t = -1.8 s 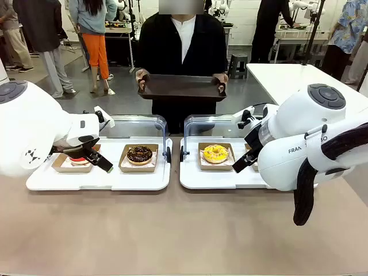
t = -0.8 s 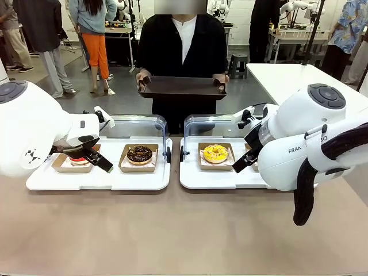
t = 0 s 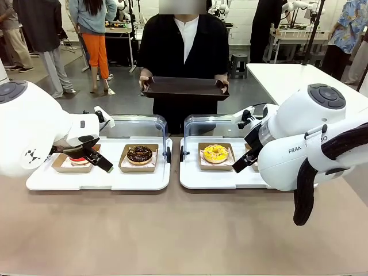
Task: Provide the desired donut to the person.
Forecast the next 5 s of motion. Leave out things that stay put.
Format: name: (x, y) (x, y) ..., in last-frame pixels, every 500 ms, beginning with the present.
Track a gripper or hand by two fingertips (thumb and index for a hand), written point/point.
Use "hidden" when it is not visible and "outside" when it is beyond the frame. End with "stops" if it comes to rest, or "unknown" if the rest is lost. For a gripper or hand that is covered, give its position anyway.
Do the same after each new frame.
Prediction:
dark serving tray with handles: (186, 89) (187, 89) (187, 89) (186, 89) (186, 90) (185, 89) (186, 89) (186, 88) (186, 88) (181, 86) (178, 87)
hand on the left: (150, 79)/(145, 89) (151, 78)/(147, 89) (151, 78)/(147, 89) (151, 78)/(147, 90) (150, 78)/(146, 90) (149, 77)/(145, 90) (149, 78)/(145, 90) (150, 79)/(146, 90) (149, 79)/(145, 90) (142, 77)/(139, 88) (138, 77)/(136, 88)
robot's left gripper: (110, 171)/(92, 158) (109, 169)/(91, 156) (88, 144)/(71, 127) (71, 121)/(53, 105) (73, 122)/(54, 106) (75, 116)/(65, 103) (46, 95)/(54, 86) (23, 96)/(39, 86) (18, 95)/(34, 85) (3, 97)/(18, 87) (2, 97)/(16, 87)
robot's right gripper: (254, 158)/(235, 170) (255, 154)/(236, 167) (278, 124)/(255, 139) (314, 117)/(289, 132) (315, 117)/(289, 132) (308, 117)/(296, 131) (329, 94)/(347, 101) (340, 103)/(367, 112) (348, 97)/outside (364, 96)/outside (362, 94)/outside

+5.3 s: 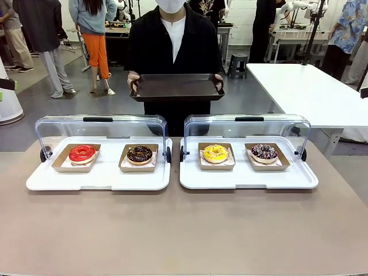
dark serving tray with handles: (177, 87) (176, 87) (175, 86) (173, 84) (170, 85) (167, 87) (168, 87) (169, 87) stops
hand on the left: (139, 78)/(135, 90) (140, 78)/(134, 90) (139, 77)/(133, 89) (137, 75)/(131, 87) (135, 76)/(128, 88) (132, 77)/(125, 90) (134, 77)/(126, 89) (136, 77)/(128, 89) (137, 76)/(129, 89) stops
hand on the right: (216, 76)/(219, 89) (224, 67)/(225, 85) (247, 70)/(254, 81) (267, 79)/(274, 97) (266, 78)/(273, 96) (265, 78)/(273, 96) (266, 79)/(273, 97) (267, 80)/(273, 99) (267, 81)/(272, 101) (265, 84)/(269, 103) (264, 86)/(268, 106)
robot's right gripper: (363, 94)/outside (362, 94)/outside (362, 94)/outside (363, 94)/outside (362, 94)/outside (362, 94)/outside (359, 103)/outside (337, 131)/(361, 150) (307, 155)/(322, 177) (300, 156)/(311, 176) (300, 155)/(311, 176)

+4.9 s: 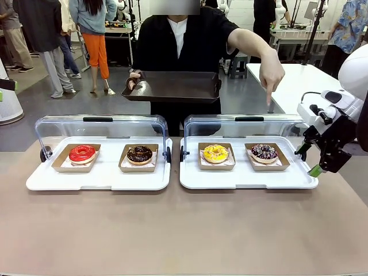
robot's right gripper: (300, 155)/(311, 176) (296, 153)/(303, 174) (291, 161)/(296, 181) (285, 162)/(289, 181) (280, 158)/(283, 176) (279, 158)/(283, 176) (278, 162)/(281, 179) (277, 163)/(280, 180) (276, 172)/(277, 176) stops

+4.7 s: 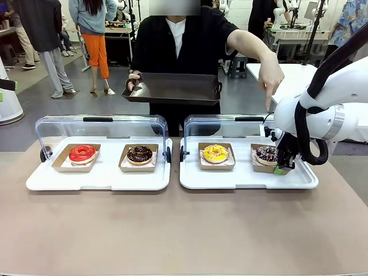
white-sprinkled chocolate donut in cardboard box: (271, 159) (275, 155) (279, 151) (283, 147) (274, 117) (269, 106) (269, 105) (269, 105) (262, 98) (229, 84) (203, 98)
dark serving tray with handles: (172, 89) (173, 90) (174, 90) (175, 90) (183, 92) (178, 90) (177, 97) (177, 101) (177, 105) stops
hand on the left: (139, 77)/(131, 90) (140, 77)/(132, 90) (141, 78)/(133, 90) (142, 78)/(134, 90) (149, 80)/(141, 91) (142, 79)/(133, 90) (134, 84)/(127, 97) (133, 86)/(125, 100) (133, 86)/(124, 101) stops
hand on the right: (263, 87)/(268, 111) (256, 82)/(260, 100) (248, 77)/(252, 88) (241, 71)/(244, 77) (228, 79)/(232, 93) (220, 81)/(225, 95) (221, 86)/(229, 100) (223, 89)/(231, 103) stops
robot's right gripper: (276, 173)/(276, 174) (276, 173)/(276, 173) (280, 167)/(280, 168) (295, 155)/(295, 155) (289, 126)/(289, 126) (280, 113)/(281, 113) (281, 112)/(281, 113) (281, 112)/(281, 113) (278, 107)/(278, 108) (232, 89)/(233, 89) (207, 107)/(207, 107)

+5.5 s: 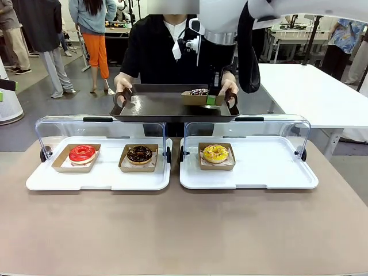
white-sprinkled chocolate donut in cardboard box: (203, 97) (199, 87) (201, 91) (205, 95) (206, 98) (206, 100) (207, 102) (207, 102) (207, 95) (208, 82) (209, 86)
dark serving tray with handles: (175, 103) (174, 102) (174, 102) (174, 102) (174, 103) (173, 103) (173, 104) (173, 103) (174, 97) (179, 86) (183, 88)
hand on the left: (131, 87)/(122, 101) (131, 86)/(121, 99) (131, 86)/(122, 99) (131, 87)/(122, 100) (131, 87)/(122, 101) (130, 87)/(121, 101) (130, 88)/(121, 101) (129, 89)/(120, 102) (131, 87)/(122, 98) (137, 79)/(129, 87) (145, 80)/(139, 89)
hand on the right: (223, 91)/(231, 103) (221, 90)/(231, 102) (221, 89)/(231, 101) (222, 89)/(231, 102) (222, 89)/(230, 102) (222, 89)/(230, 102) (221, 90)/(230, 102) (219, 90)/(229, 101) (219, 84)/(229, 96) (221, 74)/(231, 85) (221, 76)/(228, 87)
robot's right gripper: (209, 104)/(209, 104) (206, 91)/(206, 91) (208, 95)/(208, 96) (211, 98)/(211, 99) (215, 99)/(215, 102) (214, 94)/(216, 102) (220, 87)/(225, 96) (269, 76)/(284, 87) (287, 100)/(299, 117) (286, 105)/(298, 123) (286, 104)/(298, 122)

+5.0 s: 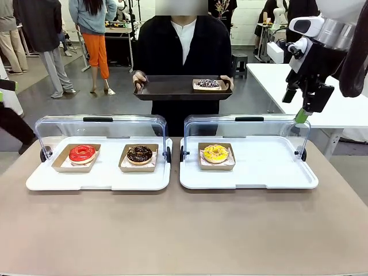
hand on the left: (145, 80)/(139, 89) (147, 80)/(140, 88) (149, 80)/(142, 88) (149, 80)/(142, 89) (150, 80)/(143, 90) (140, 66)/(135, 78) (133, 54)/(127, 65) (134, 63)/(129, 74) (139, 88)/(138, 106) (138, 90)/(139, 109) (138, 93)/(139, 112)
robot's right gripper: (286, 104)/(298, 122) (287, 103)/(299, 121) (328, 83)/(339, 93) (367, 85)/outside (363, 90)/outside (360, 94)/outside stops

